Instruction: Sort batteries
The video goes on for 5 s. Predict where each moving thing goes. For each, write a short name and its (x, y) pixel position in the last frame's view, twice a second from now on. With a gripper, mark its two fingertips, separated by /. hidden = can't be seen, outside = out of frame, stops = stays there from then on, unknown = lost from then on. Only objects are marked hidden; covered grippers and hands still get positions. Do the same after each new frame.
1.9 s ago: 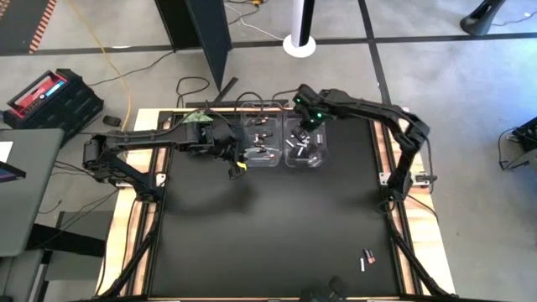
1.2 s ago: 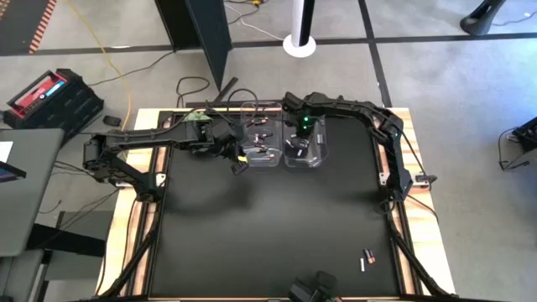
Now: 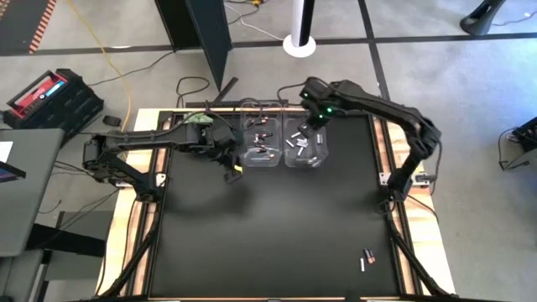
right gripper: (299, 128)/(306, 134) (315, 170)/(323, 173) (332, 212)/(340, 212) (348, 254)/(357, 251) (355, 264)/(365, 261) (356, 266)/(367, 263) (357, 266)/(367, 263) (358, 266)/(366, 264) (359, 265)/(365, 264) (354, 264)/(359, 263) (332, 242)/(337, 243)

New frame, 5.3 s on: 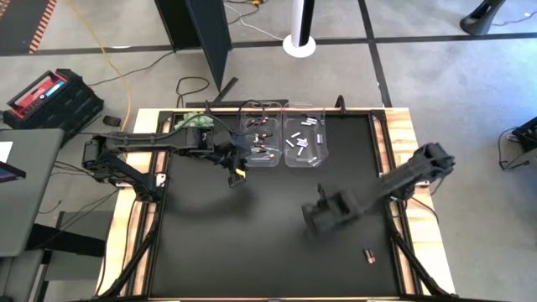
left gripper: (250, 148)/(249, 155) (249, 146)/(248, 154) (250, 132)/(248, 142) (252, 122)/(249, 134) (253, 121)/(249, 133) (253, 121)/(249, 133) (252, 122)/(248, 133) (244, 128)/(243, 138) stops
right gripper: (315, 220)/(318, 224) (297, 155)/(300, 159) (292, 131)/(297, 135) (291, 135)/(296, 138) (289, 139)/(294, 143) (288, 139)/(296, 144) (292, 125)/(300, 130) (323, 136)/(327, 143) (332, 190)/(336, 197) (356, 241)/(364, 237) (362, 256)/(371, 253)

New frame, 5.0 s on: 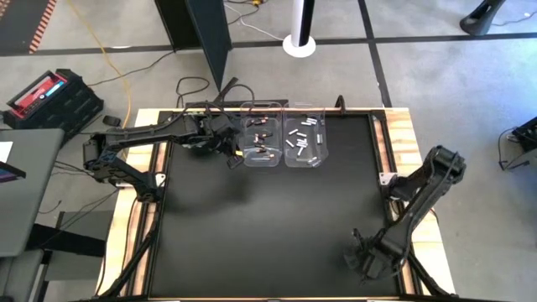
right gripper: (362, 256)/(371, 253) (362, 258)/(372, 254) (363, 257)/(371, 255) (364, 257)/(370, 255) (364, 256)/(370, 255) (361, 253)/(366, 251) (352, 246)/(358, 244) (343, 240)/(349, 237) (326, 214)/(330, 213) (294, 159)/(296, 163) (265, 138)/(269, 142)

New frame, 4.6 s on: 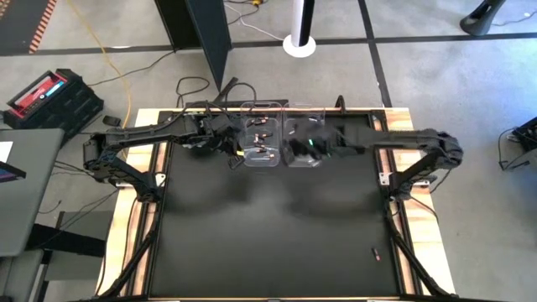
left gripper: (242, 129)/(241, 139) (237, 130)/(237, 139) (235, 132)/(234, 141) (232, 135)/(231, 143) (232, 139)/(231, 147) (232, 142)/(231, 149) (232, 143)/(231, 150) (233, 143)/(232, 150) (235, 142)/(234, 149) stops
right gripper: (288, 148)/(289, 154) (259, 135)/(263, 139) (257, 142)/(262, 145) (255, 147)/(260, 150) (254, 146)/(261, 151) (256, 142)/(264, 147) (268, 138)/(276, 144) (302, 186)/(308, 193) (338, 238)/(345, 244) (355, 248)/(364, 248) (369, 256)/(379, 252)

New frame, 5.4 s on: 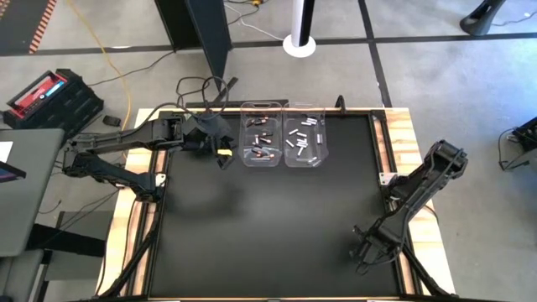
black and copper battery: hidden hidden hidden hidden hidden (376, 255) (376, 254) (365, 249) (345, 240) hidden hidden
right gripper: (370, 256)/(380, 253) (370, 256)/(380, 253) (371, 256)/(380, 253) (371, 256)/(380, 253) (372, 256)/(380, 254) (373, 257)/(379, 255) (373, 256)/(379, 254) (362, 251)/(368, 249) (334, 234)/(339, 232) (291, 190)/(294, 194) (271, 165)/(275, 169)

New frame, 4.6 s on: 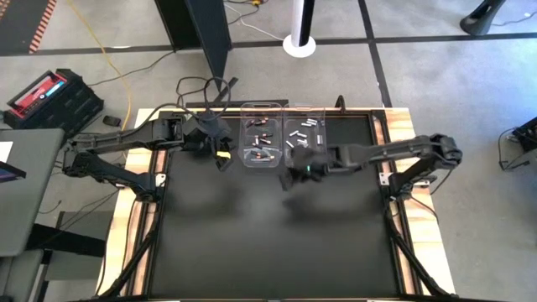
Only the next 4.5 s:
left gripper: (237, 142)/(236, 149) (236, 136)/(235, 145) (235, 131)/(235, 140) (235, 130)/(235, 139) (235, 130)/(235, 139) (230, 129)/(231, 139) (222, 133)/(222, 141) (211, 152)/(210, 160) (210, 165)/(209, 173) (211, 171)/(210, 179)
right gripper: (283, 181)/(285, 186) (269, 161)/(272, 165) (255, 140)/(259, 144) (253, 143)/(259, 147) (255, 141)/(262, 145) (261, 130)/(269, 135) (266, 123)/(274, 128) (261, 137)/(270, 142) (259, 151)/(268, 156) (262, 157)/(271, 163)

